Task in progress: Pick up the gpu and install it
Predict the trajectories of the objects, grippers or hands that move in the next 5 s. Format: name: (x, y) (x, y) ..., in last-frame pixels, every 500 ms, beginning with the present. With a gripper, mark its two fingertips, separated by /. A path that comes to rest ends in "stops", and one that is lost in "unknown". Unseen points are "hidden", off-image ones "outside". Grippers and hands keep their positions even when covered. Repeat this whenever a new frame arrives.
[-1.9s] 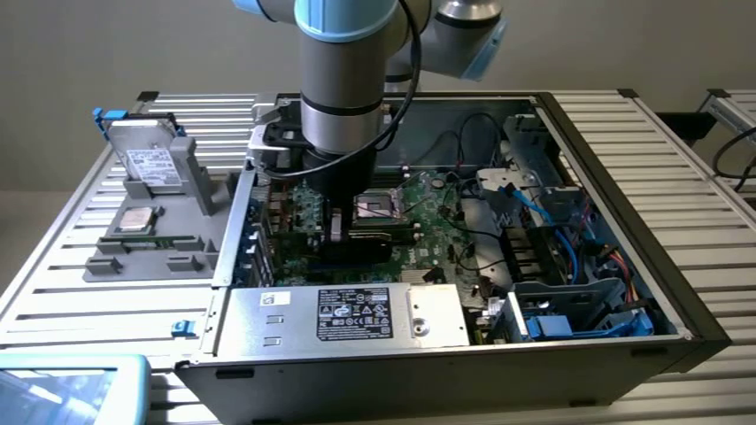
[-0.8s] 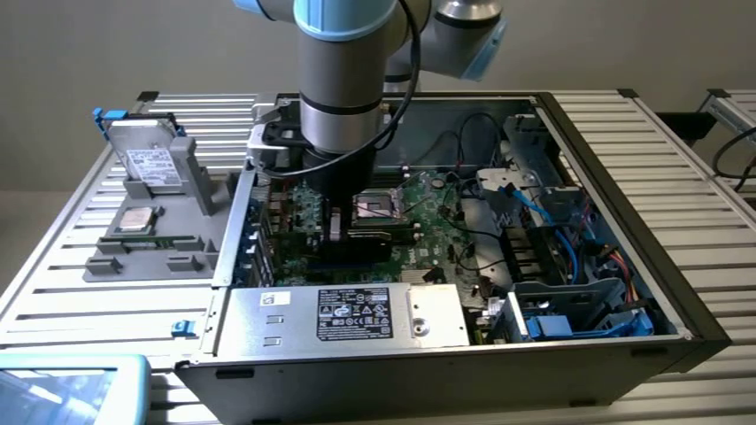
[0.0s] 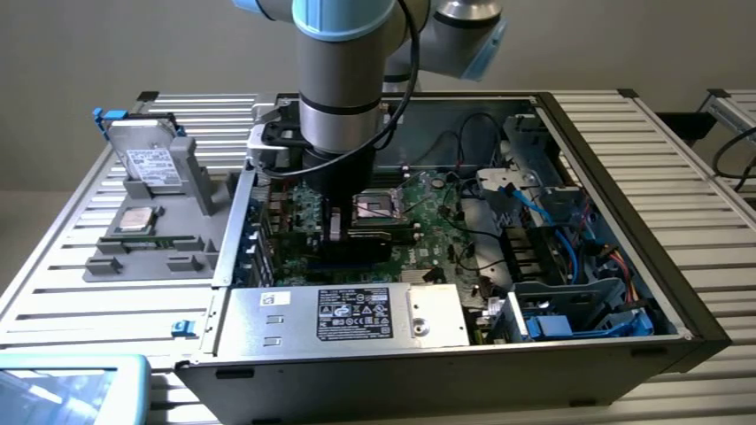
gripper: (337, 245)/(336, 256) (337, 245)/(336, 256) (337, 245)/(336, 256) (336, 246)/(336, 257) (336, 245)/(336, 256) (337, 245)/(336, 256) (338, 245)/(337, 256) (338, 245)/(337, 256) (338, 241)/(337, 252) (344, 237)/(343, 248) (347, 234)/(346, 245)

